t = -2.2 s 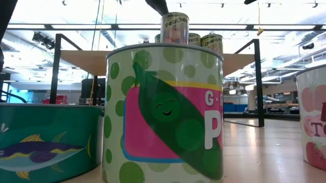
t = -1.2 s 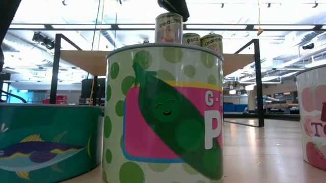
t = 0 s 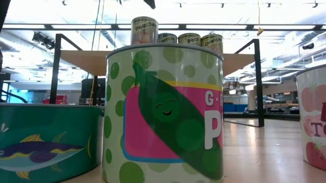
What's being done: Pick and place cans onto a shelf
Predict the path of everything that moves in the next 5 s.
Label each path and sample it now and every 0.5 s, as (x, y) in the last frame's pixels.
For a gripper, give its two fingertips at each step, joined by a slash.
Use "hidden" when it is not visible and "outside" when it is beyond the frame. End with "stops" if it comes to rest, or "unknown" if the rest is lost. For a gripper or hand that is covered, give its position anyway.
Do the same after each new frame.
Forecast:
peaches can: (145, 35) (145, 35) (144, 38) (144, 42) (143, 45) stops
robot's left gripper: (154, 9)/(153, 5) (147, 26)/(146, 24) (141, 34)/(140, 34) (141, 39)/(141, 39) (146, 33)/(145, 32) (154, 13)/(153, 6) outside outside outside outside outside

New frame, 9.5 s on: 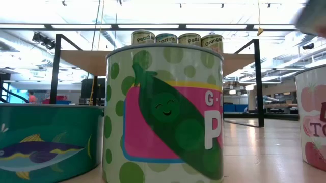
teal and white mixed food can: (317, 14) hidden hidden hidden (182, 16) (175, 23) (173, 28) (175, 31) (178, 33) stops
robot's left gripper: outside outside outside outside outside outside (153, 3)/outside (166, 11)/(170, 4) (171, 10)/(174, 3) (171, 9)/(174, 3) (168, 2)/outside
robot's right gripper: outside outside outside outside (169, 11)/(187, 23) (160, 26)/(176, 39) (160, 31)/(176, 43) (160, 34)/(175, 45) (158, 37)/(175, 49) (160, 35)/(177, 45) (164, 33)/(180, 42)

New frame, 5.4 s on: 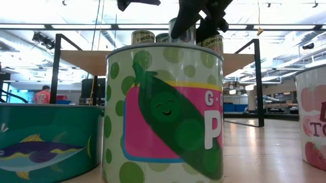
teal and white mixed food can: (182, 35) (186, 36) (186, 36) (200, 36) (209, 36) (217, 36) (222, 36) stops
robot's left gripper: (160, 3)/outside (161, 22)/(165, 15) (166, 46)/(173, 38) (173, 52)/(180, 44) (188, 48)/(196, 39) (203, 31)/(212, 20) (197, 15)/(205, 2) outside outside outside outside
robot's right gripper: (173, 36)/(189, 43) (184, 32)/(202, 42) (212, 14)/(224, 30) (222, 3)/(230, 22) (225, 2)/(231, 21) outside/(233, 13) outside/(233, 13) outside/(227, 8) outside outside/(213, 1) outside/(241, 1)

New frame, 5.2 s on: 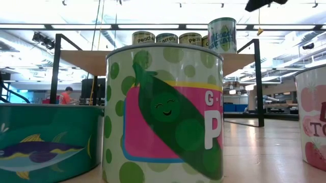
robot's left gripper: outside outside outside outside outside outside outside outside outside (82, 3)/outside (88, 11)/outside
robot's right gripper: outside/(250, 5) outside outside outside outside outside outside outside outside outside outside

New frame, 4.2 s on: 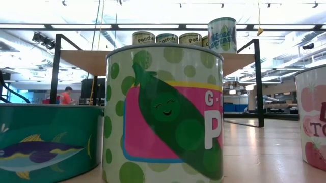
diced tomatoes can: (322, 117) (322, 117) (322, 117) (322, 117) (322, 117) (320, 117) (311, 110) (293, 69) (188, 24) (161, 27) (154, 40)
robot's left gripper: outside (85, 12)/outside (92, 3)/outside outside outside outside outside outside (115, 1)/outside outside (114, 15)/outside
robot's right gripper: outside outside outside/(311, 41) outside/(319, 45) outside/(280, 53) outside/(282, 71) outside/(278, 114) (324, 60)/(247, 81) (165, 14)/(172, 31) (146, 23)/(161, 34) (142, 38)/(157, 46)

